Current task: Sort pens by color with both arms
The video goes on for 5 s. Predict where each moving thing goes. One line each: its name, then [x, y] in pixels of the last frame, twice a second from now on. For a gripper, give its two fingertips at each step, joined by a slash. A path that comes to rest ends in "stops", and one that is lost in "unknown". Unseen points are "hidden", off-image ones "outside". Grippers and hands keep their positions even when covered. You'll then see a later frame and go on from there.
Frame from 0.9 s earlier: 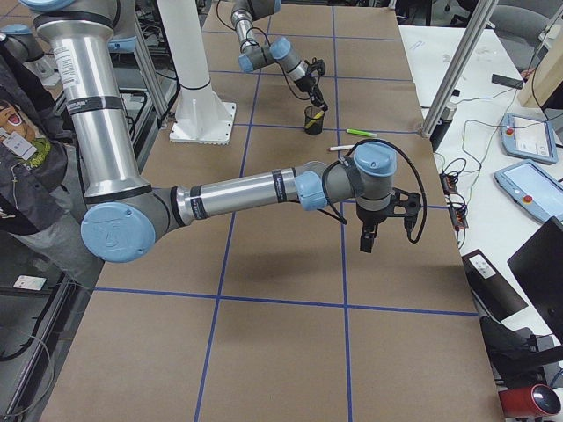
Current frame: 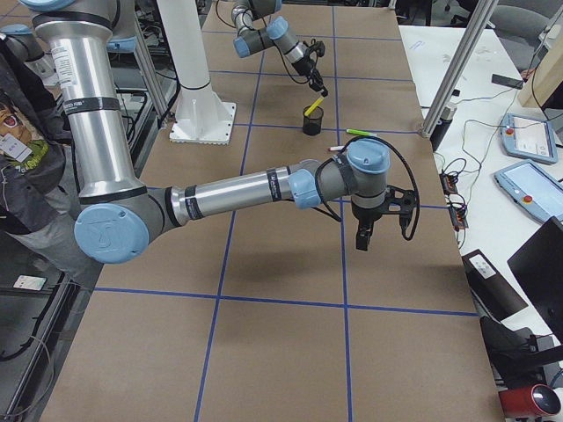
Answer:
yellow marker pen: [314, 106] [320, 98] [326, 90] [334, 93] [343, 96] [349, 98] [351, 103] [352, 108] [353, 114] [355, 121] [357, 127]
robot's left gripper: [327, 95]/[327, 96] [336, 82]/[336, 84] [341, 81]/[341, 83] [344, 84]/[344, 87] [357, 89]/[357, 91] [364, 91]/[365, 93] [368, 95]/[369, 97] [371, 98]/[372, 100] [366, 104]/[367, 107] [366, 105]/[367, 108] [367, 95]/[371, 107]
robot's right gripper: [371, 220]/[364, 248] [363, 221]/[356, 249] [360, 220]/[353, 248] [360, 221]/[353, 249] [360, 220]/[353, 248] [362, 221]/[354, 249] [362, 222]/[354, 249] [357, 229]/[353, 257] [348, 243]/[348, 272] stops

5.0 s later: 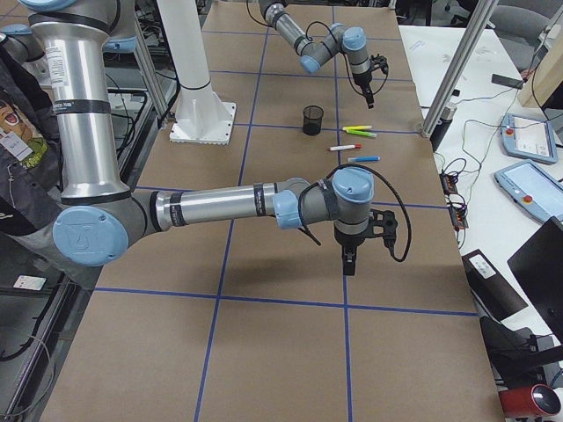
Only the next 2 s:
robot's left gripper: [366, 96]/[371, 108] [376, 73]/[380, 85] [382, 40]/[385, 51] [379, 5]/[380, 15] outside/[366, 1]
robot's right gripper: [348, 243]/[348, 272] [346, 244]/[345, 273] [346, 243]/[345, 272] [337, 243]/[335, 272] [320, 249]/[316, 278]

